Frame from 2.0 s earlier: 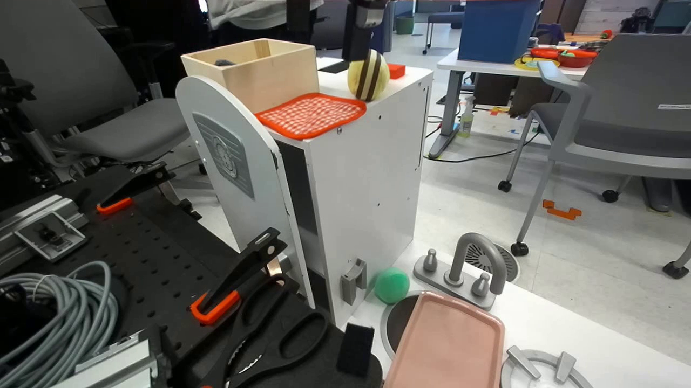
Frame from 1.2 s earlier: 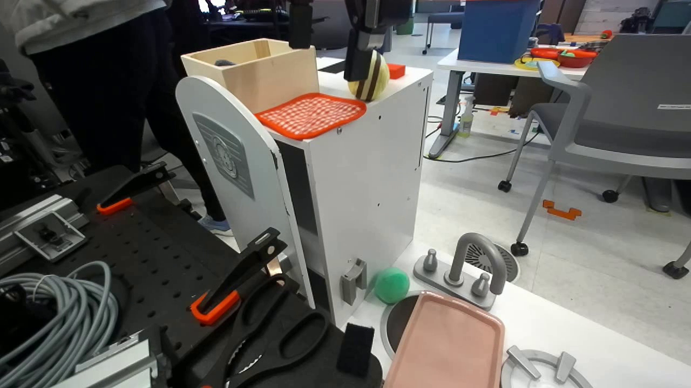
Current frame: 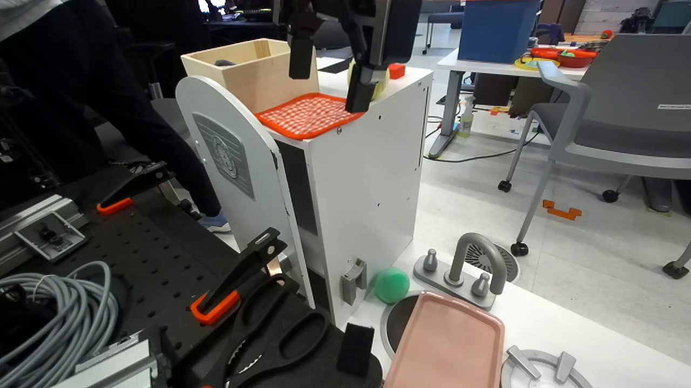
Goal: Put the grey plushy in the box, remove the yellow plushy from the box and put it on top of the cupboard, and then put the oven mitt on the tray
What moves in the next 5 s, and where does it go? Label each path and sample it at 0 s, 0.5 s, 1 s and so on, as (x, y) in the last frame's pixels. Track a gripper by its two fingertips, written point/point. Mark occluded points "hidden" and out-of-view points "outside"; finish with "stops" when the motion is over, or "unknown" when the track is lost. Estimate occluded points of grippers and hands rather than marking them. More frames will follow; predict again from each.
gripper: (353, 111)/(301, 81) (358, 104)/(304, 76) (356, 103)/(302, 75) (359, 101)/(305, 75) (371, 109)/(314, 80) (381, 116)/(324, 87) (374, 122)/(320, 94) (364, 134)/(313, 104) (357, 139)/(307, 109) (352, 143)/(303, 112) (351, 143)/(303, 113)

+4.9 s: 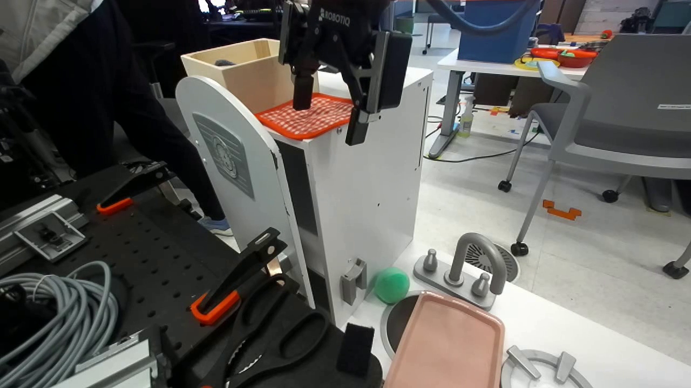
gripper: (352, 143)/(303, 112) (341, 143)/(311, 123) (336, 137)/(326, 130) (336, 136)/(326, 130) (348, 131)/(323, 116) (367, 114)/(315, 86) (367, 111)/(315, 82) (367, 115)/(314, 85) (350, 106)/(305, 64) (361, 97)/(312, 51) (363, 97)/(312, 45)

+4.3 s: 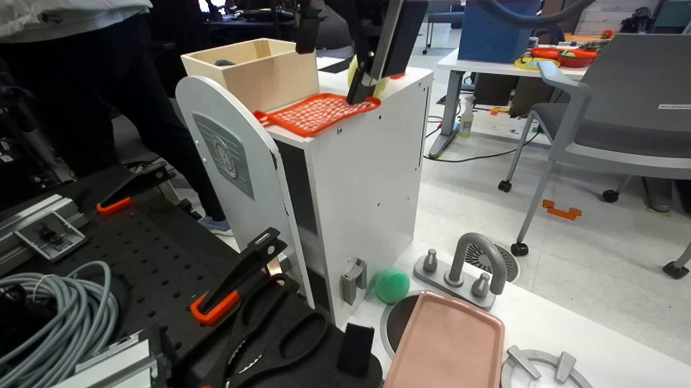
red checkered oven mitt: (316, 114) (316, 114) (316, 114) (316, 114) (316, 114) (316, 114) (316, 115) (317, 115) (317, 112) (318, 110) (320, 98)
gripper: (352, 102)/(305, 57) (376, 92)/(323, 43) (341, 111)/(292, 56) (357, 114)/(305, 55) (373, 117)/(318, 55) (374, 133)/(323, 74) (374, 142)/(326, 87) (354, 137)/(331, 110) (343, 124)/(342, 123) (347, 115)/(346, 114) (342, 95)/(341, 94)

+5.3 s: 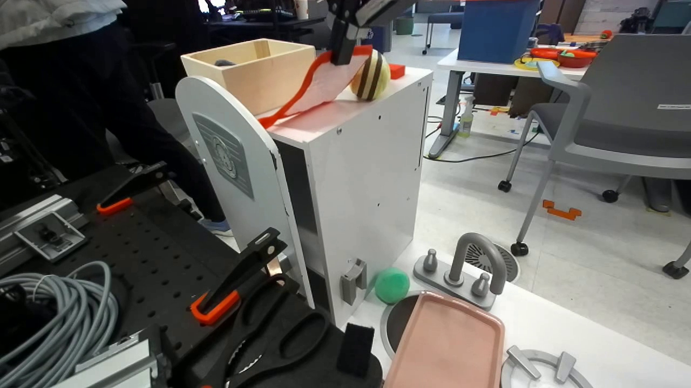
red checkered oven mitt: (322, 84) (323, 67) (323, 49) (333, 34) (378, 27) (424, 21) (430, 100) (425, 200) (421, 301) (432, 298) (435, 304)
green plush ball: (391, 286) (391, 286) (391, 286) (391, 286) (391, 286) (391, 286) (391, 286) (391, 286) (391, 286) (401, 278) (404, 275)
gripper: (337, 65)/(336, 64) (332, 34)/(332, 34) (325, 9)/(324, 9) outside outside outside outside outside outside outside (469, 8)/(377, 3)

